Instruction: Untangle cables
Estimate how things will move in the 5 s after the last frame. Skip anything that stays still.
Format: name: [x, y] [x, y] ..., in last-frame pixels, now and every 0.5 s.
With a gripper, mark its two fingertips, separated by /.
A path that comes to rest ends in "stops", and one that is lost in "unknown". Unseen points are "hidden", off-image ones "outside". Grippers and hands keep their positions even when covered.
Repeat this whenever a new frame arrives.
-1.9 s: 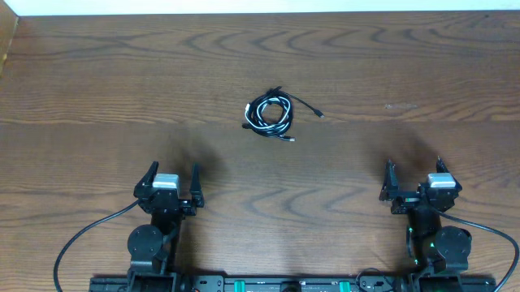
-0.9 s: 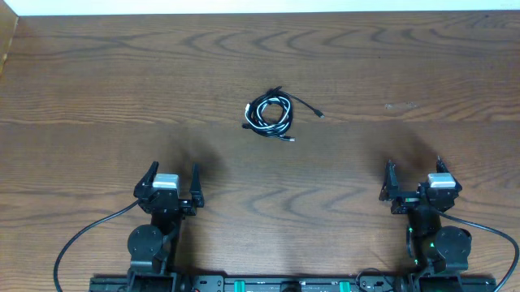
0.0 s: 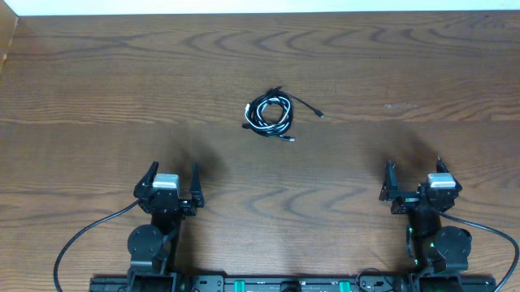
robot's left gripper: [160, 164]/[196, 166] [160, 164]/[196, 166] [158, 162]/[195, 164] [137, 152]/[181, 153] [102, 139]/[157, 141] [112, 87]/[167, 95] [178, 71]/[215, 78] [222, 72]/[224, 71] [260, 116]/[269, 113] [269, 141]/[270, 140] [240, 104]/[257, 100]
robot's right gripper: [388, 163]/[434, 161] [388, 163]/[434, 161] [388, 163]/[434, 161] [388, 163]/[434, 161] [389, 159]/[436, 156] [413, 147]/[470, 144] [426, 103]/[490, 96] [389, 105]/[441, 88] [375, 111]/[415, 98] [382, 111]/[396, 108] [360, 113]/[389, 106]

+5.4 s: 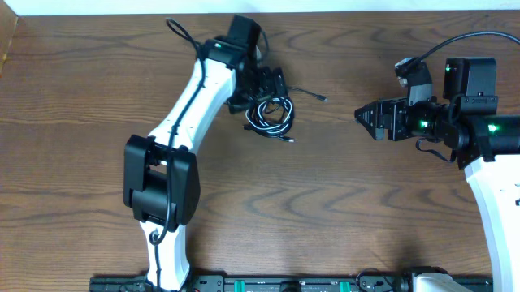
black cable: [274, 113] [272, 109] [271, 105] [270, 105] [270, 109] [270, 113] [268, 119] [267, 126] [273, 138] [282, 150] [279, 151]
white cable: [271, 116] [270, 112] [269, 108] [269, 109] [268, 113] [268, 116] [266, 122] [264, 128] [270, 139] [278, 150] [277, 152]
robot's left gripper: [251, 107]/[285, 94] [257, 121]/[281, 108] [242, 114]/[268, 90] [261, 104]/[282, 76] [243, 104]/[265, 76] [262, 118]/[268, 115] [253, 133]/[263, 130] [239, 142]/[255, 137] [243, 135]/[253, 136] [260, 146]/[268, 150] [262, 143]/[270, 147]
robot's right gripper: [356, 113]/[384, 108] [356, 115]/[384, 110] [356, 114]/[385, 109] [355, 114]/[385, 109] [355, 113]/[385, 108] [356, 114]/[385, 109] [356, 116]/[384, 112] [351, 118]/[375, 114] [309, 129]/[330, 127] [295, 134]/[314, 137] [291, 146]/[300, 148]

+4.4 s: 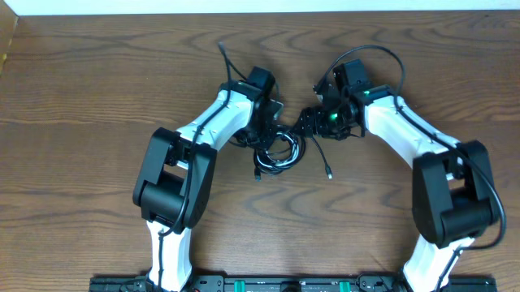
black cable: [282, 150] [280, 151] [280, 151] [285, 151] [289, 153] [291, 156] stops
white cable: [278, 150] [277, 152] [279, 152] [283, 151] [287, 152] [290, 155] stops
robot's left gripper: [259, 146]/[267, 149] [261, 144]/[269, 148] [260, 140]/[272, 144] [267, 116]/[280, 122] [283, 127]/[292, 132] [294, 134]/[300, 138] [295, 132]/[301, 137] [296, 140]/[297, 141] [296, 141]/[297, 142] [299, 137]/[300, 138] [301, 136]/[302, 137]
robot's right gripper: [294, 131]/[315, 133] [290, 144]/[302, 147] [296, 148]/[296, 148] [299, 147]/[299, 147] [308, 148]/[308, 148] [307, 149]/[307, 149] [308, 150]/[308, 150] [308, 151]/[308, 151] [308, 141]/[316, 145] [318, 117]/[330, 133] [307, 117]/[314, 128]

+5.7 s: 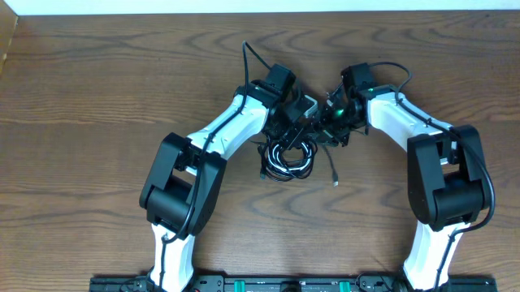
black cable: [292, 158] [292, 158] [293, 157] [295, 158] [300, 156] [323, 144] [332, 139] [333, 139] [334, 139] [336, 141] [338, 144]
white cable: [290, 157] [290, 157] [290, 155] [291, 155] [296, 152] [319, 140] [329, 135] [330, 134] [330, 134] [332, 136] [333, 138]
robot's left gripper: [298, 142]/[301, 144] [295, 142]/[301, 146] [283, 115]/[294, 120] [247, 105]/[259, 105] [246, 107]/[258, 107] [245, 107]/[258, 107] [243, 107]/[260, 105] [271, 119]/[288, 117] [288, 130]/[304, 128] [303, 139]/[319, 139] [311, 142]/[312, 142]
robot's right gripper: [301, 132]/[308, 139] [306, 134]/[309, 137] [306, 133]/[316, 138] [291, 160]/[307, 162] [301, 176]/[315, 172] [342, 155]/[356, 145] [319, 123]/[344, 106] [333, 119]/[351, 115] [328, 119]/[340, 117] [333, 119]/[343, 117] [334, 121]/[344, 119]

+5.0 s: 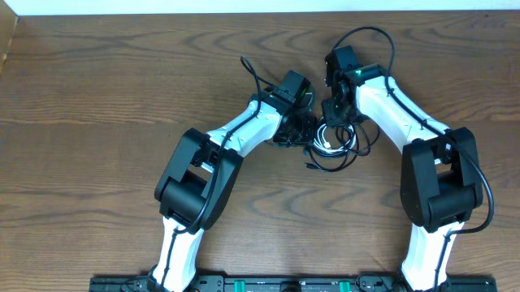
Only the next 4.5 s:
black cable: [338, 144] [337, 144] [337, 144] [336, 137] [336, 131] [334, 120] [327, 116] [327, 121] [325, 122] [323, 125]
white cable: [333, 138] [333, 139] [333, 139] [331, 132] [331, 128] [329, 119] [318, 115] [321, 119] [321, 121] [319, 125]
robot's left gripper: [311, 142]/[312, 142] [311, 143]/[312, 143] [310, 143]/[312, 143] [309, 144]/[311, 144] [310, 144]/[311, 144] [300, 146]/[301, 146] [279, 144]/[280, 144] [259, 104]/[267, 103] [262, 108]/[282, 112] [286, 107]/[301, 127]
robot's right gripper: [334, 121]/[344, 119] [342, 125]/[344, 125] [343, 126]/[343, 126] [332, 115]/[332, 115] [328, 110]/[328, 110] [331, 98]/[331, 98] [332, 99]/[332, 99] [330, 104]/[330, 104] [332, 108]/[332, 108] [329, 114]/[329, 114]

